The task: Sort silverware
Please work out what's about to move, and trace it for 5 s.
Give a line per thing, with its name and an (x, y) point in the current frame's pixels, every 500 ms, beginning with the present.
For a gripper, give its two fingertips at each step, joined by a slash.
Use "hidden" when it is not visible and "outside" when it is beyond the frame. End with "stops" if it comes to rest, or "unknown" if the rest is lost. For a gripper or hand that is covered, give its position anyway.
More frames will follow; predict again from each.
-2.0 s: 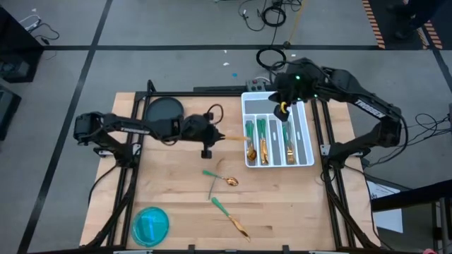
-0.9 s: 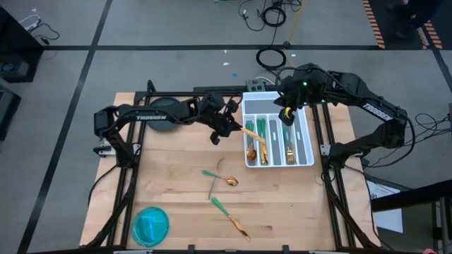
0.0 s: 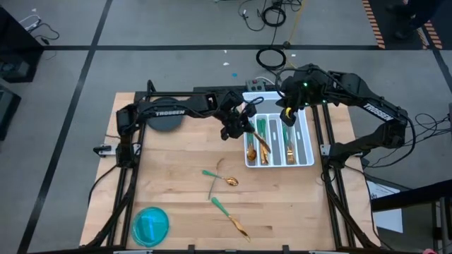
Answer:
green-handled gold knife: (254, 133) (258, 136) (262, 139) (264, 137) (264, 136) (266, 135) (268, 135) (270, 138) (272, 135) (270, 123) (268, 108)
robot's left gripper: (254, 130)/(253, 131) (257, 134)/(257, 135) (262, 139)/(261, 139) (264, 134)/(263, 135) (264, 136)/(263, 137) (265, 134)/(264, 134) (267, 133)/(266, 134) (270, 134)/(269, 134) (274, 122)/(273, 123) (259, 115)/(258, 116) (245, 112)/(244, 113)
robot's right gripper: (276, 104)/(276, 104) (289, 105)/(289, 105) (294, 109)/(294, 109) (296, 131)/(296, 130) (276, 140)/(279, 132) (273, 144)/(275, 138) (270, 143)/(271, 139) (271, 140)/(271, 140) (271, 137)/(271, 137) (274, 128)/(274, 128) (273, 113)/(273, 113)

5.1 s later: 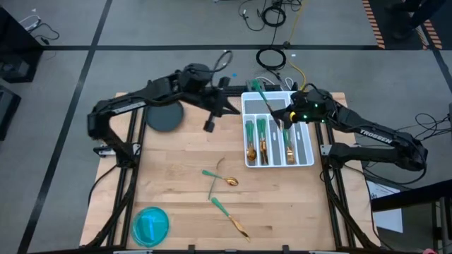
green-handled gold knife: (268, 105) (270, 99) (273, 97) (273, 105) (269, 114) (266, 119) (265, 124) (265, 128) (264, 131) (264, 133) (263, 134)
robot's left gripper: (240, 113)/(240, 114) (229, 115)/(229, 116) (220, 117)/(220, 117) (219, 120)/(219, 120) stops
robot's right gripper: (271, 113)/(271, 113) (270, 106)/(270, 106) (273, 104)/(273, 104) (274, 110)/(274, 110) (269, 120)/(269, 120) (265, 125)/(265, 125) (264, 130)/(264, 130) (265, 135)/(265, 135) (267, 137)/(267, 137) (264, 140)/(264, 140) (264, 141)/(264, 141)

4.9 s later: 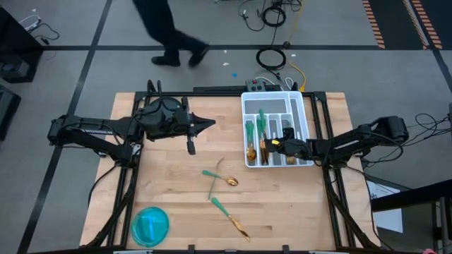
robot's left gripper: (216, 121)/(216, 122) (216, 121)/(216, 122) (216, 121)/(216, 122) (216, 121)/(216, 122) (216, 121)/(216, 121) (222, 114)/(222, 114) (233, 116)/(233, 116) (241, 120)/(241, 120) (241, 116)/(241, 116) stops

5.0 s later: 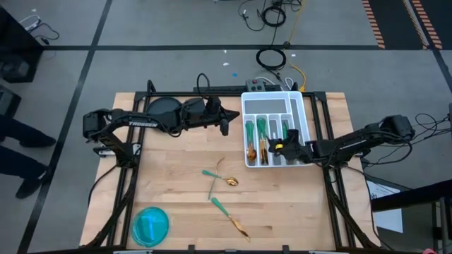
green-handled gold fork: (215, 179) (215, 179) (215, 179) (215, 179) (215, 179) (215, 176) (215, 172) (222, 157) (236, 137) (245, 137) (250, 137)
robot's left gripper: (240, 113)/(240, 113) (240, 115)/(240, 116) (215, 160)/(215, 160) (206, 173)/(210, 175) (215, 167)/(219, 168) (216, 167)/(221, 168) (221, 168)/(221, 169) (232, 146)/(232, 146) (246, 124)/(247, 124) (253, 128)/(253, 128) (259, 127)/(259, 127)
robot's right gripper: (268, 140)/(268, 140) (265, 141)/(268, 141) (263, 132)/(266, 130) (295, 127)/(298, 123) (297, 126)/(300, 122) (297, 126)/(300, 122) (297, 126)/(300, 122) (283, 125)/(285, 121) (268, 128)/(269, 123) (267, 121)/(269, 113) (263, 126)/(264, 117)

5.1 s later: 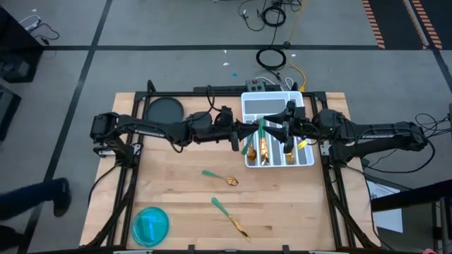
green-handled gold fork: (251, 137) (253, 139) (252, 137) (250, 135) (255, 134) (272, 129) (288, 125) (298, 131) (296, 140) (292, 142) (291, 142)
robot's left gripper: (259, 128)/(259, 128) (262, 130)/(262, 130) (262, 130)/(262, 130) (261, 125)/(261, 126) (259, 133)/(259, 136) (252, 123)/(253, 129) (251, 122)/(252, 128) (246, 125)/(247, 132) (235, 126)/(236, 135) (222, 131)/(223, 142) (222, 131)/(223, 142)
robot's right gripper: (263, 126)/(264, 117) (260, 128)/(261, 119) (258, 122)/(258, 122) (262, 113)/(262, 112) (262, 113)/(262, 113) (276, 109)/(276, 109) (283, 120)/(283, 119) (291, 137)/(291, 137) (294, 154)/(294, 154) (288, 153)/(288, 153) (291, 148)/(291, 148)

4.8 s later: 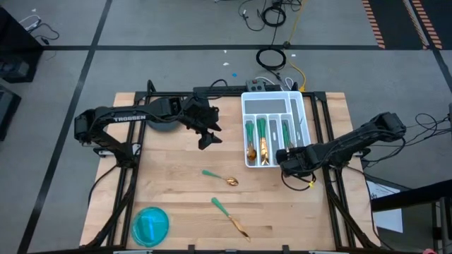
robot's left gripper: (221, 130)/(222, 142) (226, 139)/(227, 149) (224, 146)/(226, 156) (222, 148)/(226, 157) (221, 144)/(226, 154) (221, 143)/(226, 153) (221, 142)/(226, 152) (221, 142)/(226, 152) (216, 131)/(214, 140) (190, 161)/(184, 174) (195, 188)/(195, 202)
robot's right gripper: (292, 151)/(292, 151) (288, 150)/(288, 150) (285, 151)/(285, 151) (285, 152)/(285, 152) (288, 152)/(288, 152) (286, 156)/(285, 156) (289, 152)/(282, 150) (290, 145)/(284, 141) (258, 157)/(259, 146) (245, 189)/(245, 178) (241, 202)/(242, 192)

